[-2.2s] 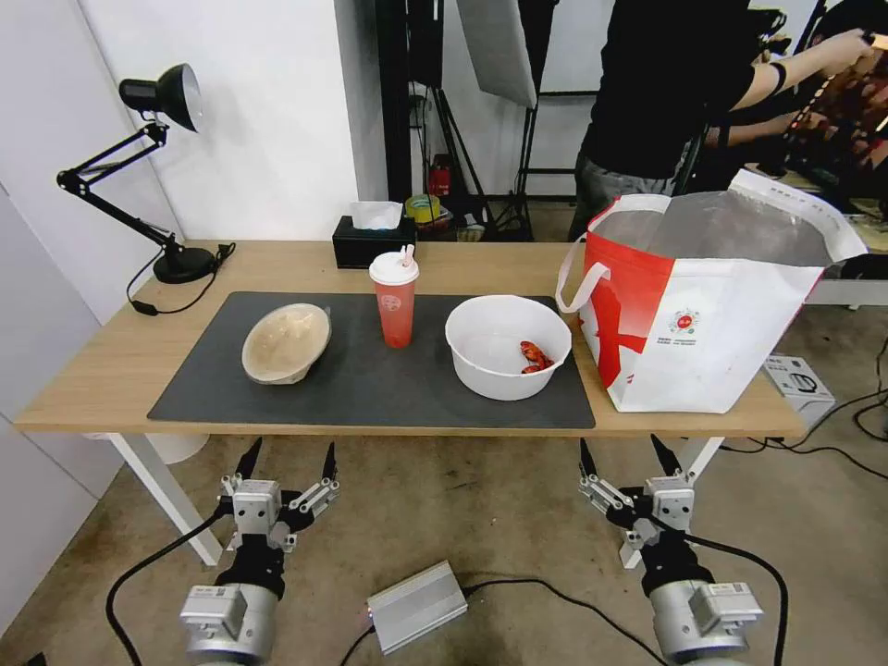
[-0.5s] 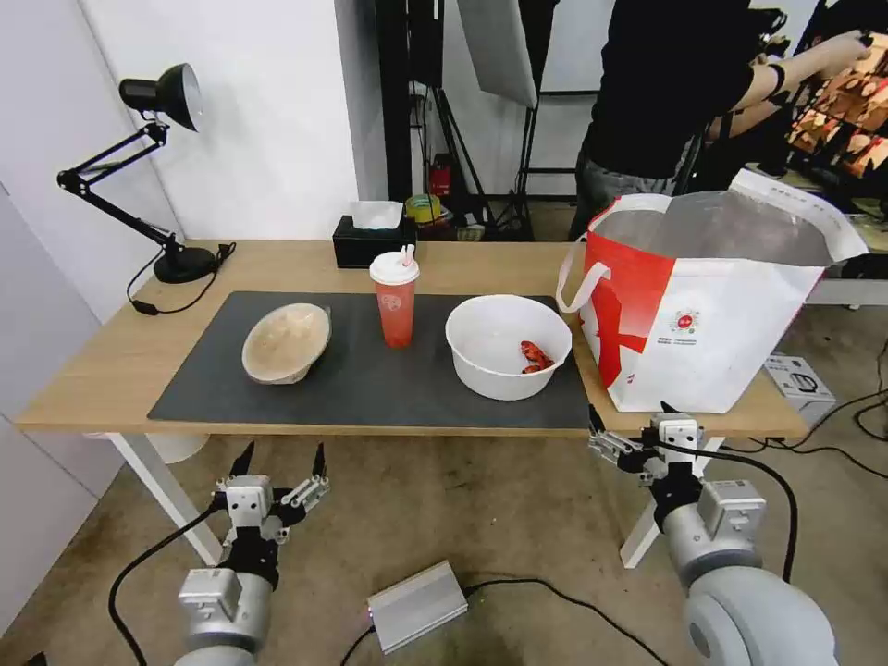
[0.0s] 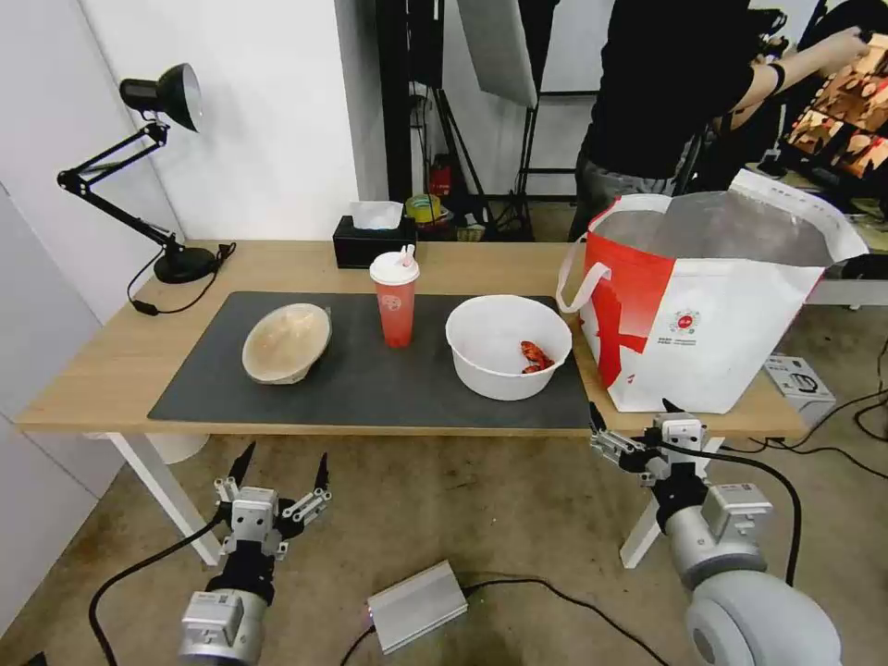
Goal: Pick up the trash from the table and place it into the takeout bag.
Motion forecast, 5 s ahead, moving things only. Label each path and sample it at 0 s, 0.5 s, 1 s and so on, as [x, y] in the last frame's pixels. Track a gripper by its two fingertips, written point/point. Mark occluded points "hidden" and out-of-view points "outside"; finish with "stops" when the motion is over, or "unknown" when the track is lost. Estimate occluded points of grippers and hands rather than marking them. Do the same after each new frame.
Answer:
robot's left gripper: [253, 448]/[328, 457] [240, 444]/[316, 453] [230, 443]/[308, 449] [228, 447]/[306, 450] [222, 448]/[301, 450] stops
robot's right gripper: [666, 403]/[593, 406] [645, 386]/[573, 393] [592, 344]/[526, 367] [558, 309]/[507, 360] [546, 292]/[507, 348] [529, 303]/[493, 354] [523, 315]/[486, 359] [521, 321]/[484, 360] [515, 330]/[479, 369] [513, 341]/[479, 382] [519, 347]/[485, 387]

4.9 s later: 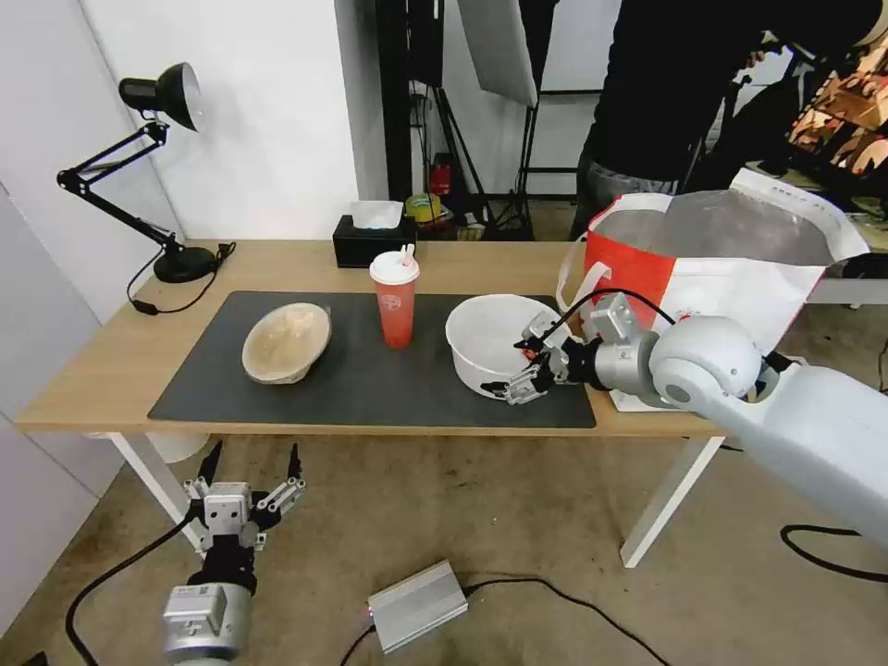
robot's right gripper: [517, 346]/[484, 387] [522, 345]/[489, 385] [514, 345]/[481, 384] [504, 339]/[471, 377] [503, 336]/[469, 373] [501, 338]/[466, 374] [503, 340]/[468, 374] [507, 339]/[471, 374] [507, 340]/[471, 374] [501, 341]/[466, 375] [495, 343]/[460, 376]

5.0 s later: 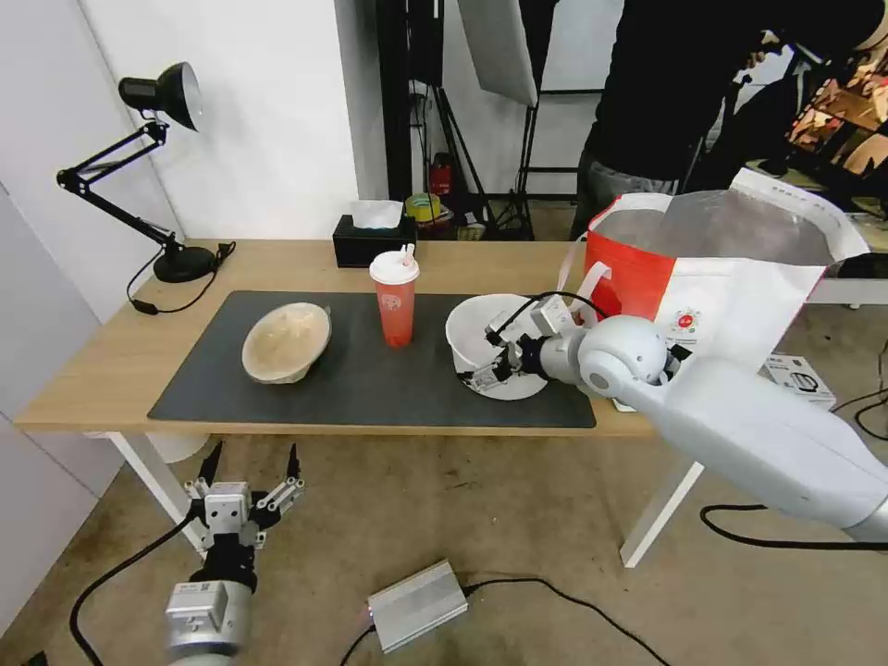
white plastic bowl: [508, 347] [508, 347] [508, 345] [510, 342] [514, 341] [512, 341] [507, 344] [505, 350] [499, 353] [489, 345] [489, 321]
robot's right gripper: [495, 343]/[460, 376] [492, 345]/[459, 376] [490, 349]/[461, 376] [482, 354]/[453, 379] [473, 360]/[458, 374] [466, 364]/[466, 364] [463, 365]/[463, 365] [456, 368]/[456, 368] [449, 372]/[449, 372] [442, 370]/[442, 370] [432, 365]/[432, 366]

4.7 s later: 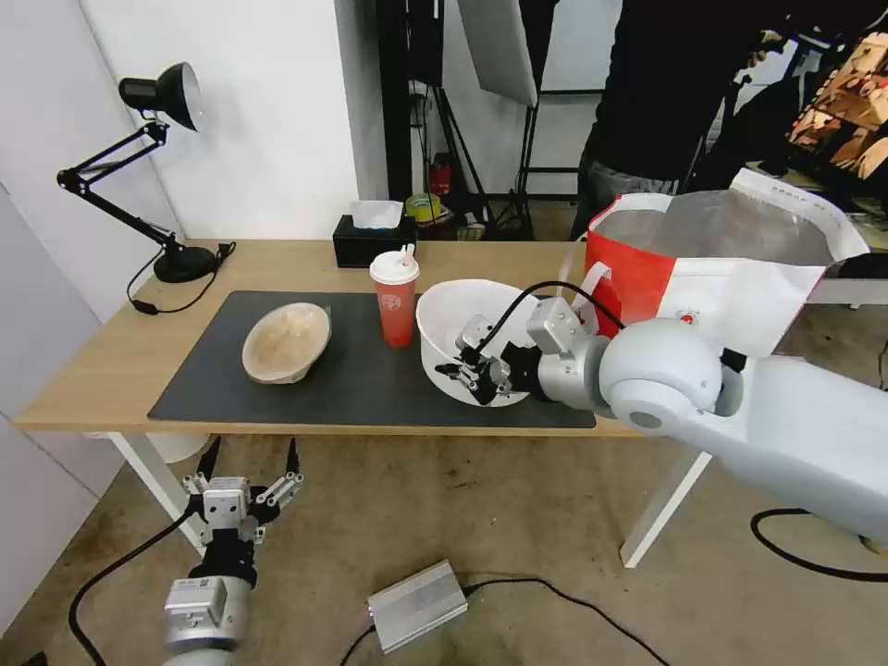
white plastic bowl: [484, 341] [493, 307] [501, 272] [552, 211] [602, 183] [627, 169] [659, 168] [687, 169] [702, 197] [716, 215] [718, 218]
robot's right gripper: [439, 369]/[439, 369] [434, 353]/[434, 354] [455, 304]/[454, 305] [500, 230]/[500, 230] [542, 203]/[542, 203] [568, 185]/[568, 186] [609, 178]/[609, 178] [628, 183]/[628, 183] [644, 216]/[644, 217] [658, 234]/[658, 234] [660, 236]/[659, 236]

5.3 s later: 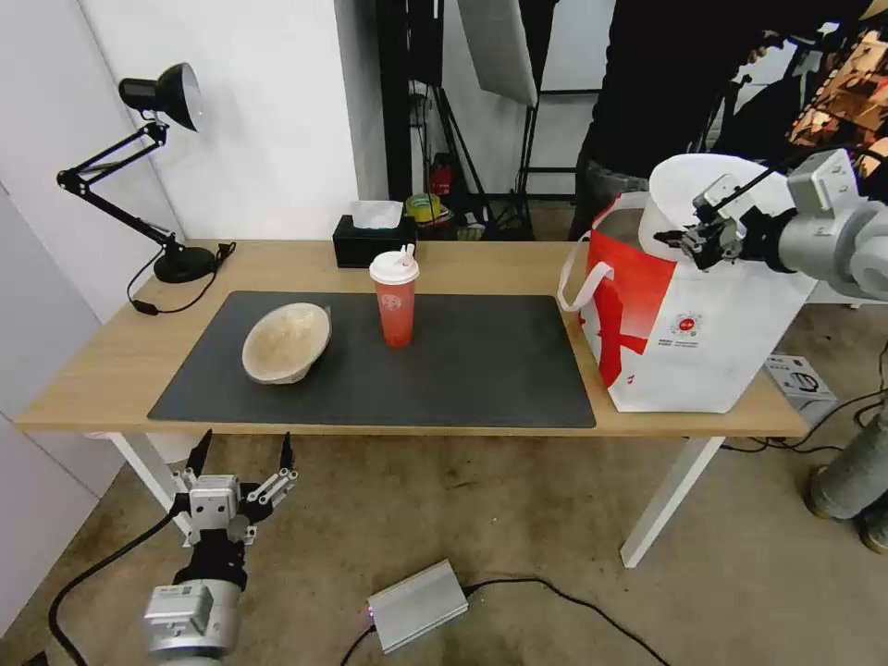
robot's left gripper: [208, 436]/[289, 436] [208, 436]/[289, 436] [208, 435]/[290, 435] [208, 434]/[290, 434] [206, 435]/[289, 435] [206, 436]/[287, 436] [196, 445]/[278, 444] [184, 449]/[267, 446] stops
robot's right gripper: [658, 236]/[658, 236] [655, 231]/[642, 243] [661, 228]/[646, 241] [667, 205]/[654, 216] [640, 150]/[596, 178] [592, 149]/[522, 189] [651, 169]/[571, 207] [694, 239]/[606, 262] [707, 263]/[613, 283] [704, 306]/[614, 322] [687, 368]/[606, 375]

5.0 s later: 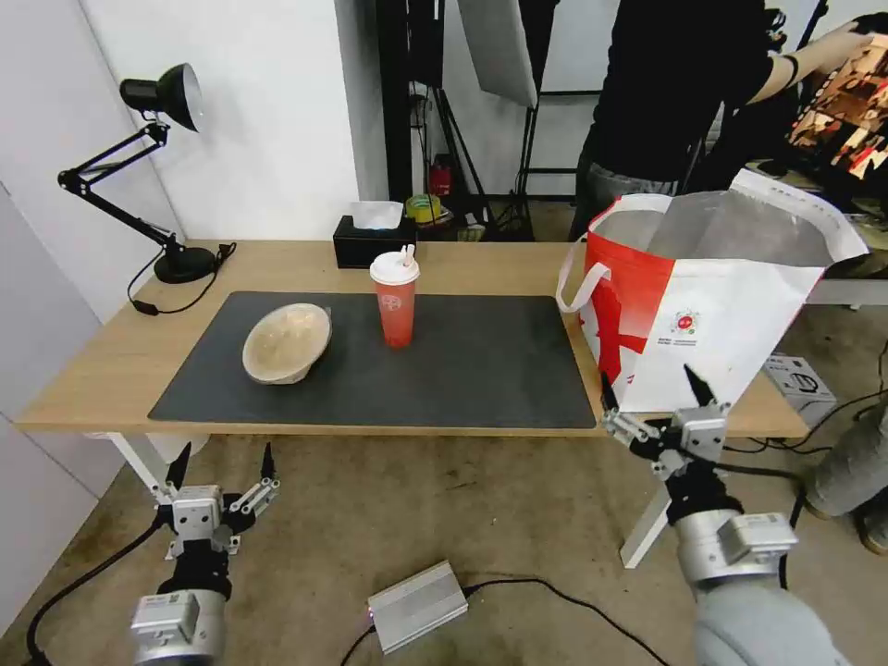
robot's right gripper: [687, 368]/[606, 375] [667, 419]/[591, 420] [666, 426]/[591, 428] [667, 431]/[593, 432] [672, 435]/[598, 434] [669, 446]/[597, 446] [669, 450]/[596, 449] [668, 450]/[596, 448] [667, 444]/[594, 444] [643, 404]/[569, 412] [599, 346]/[529, 368]

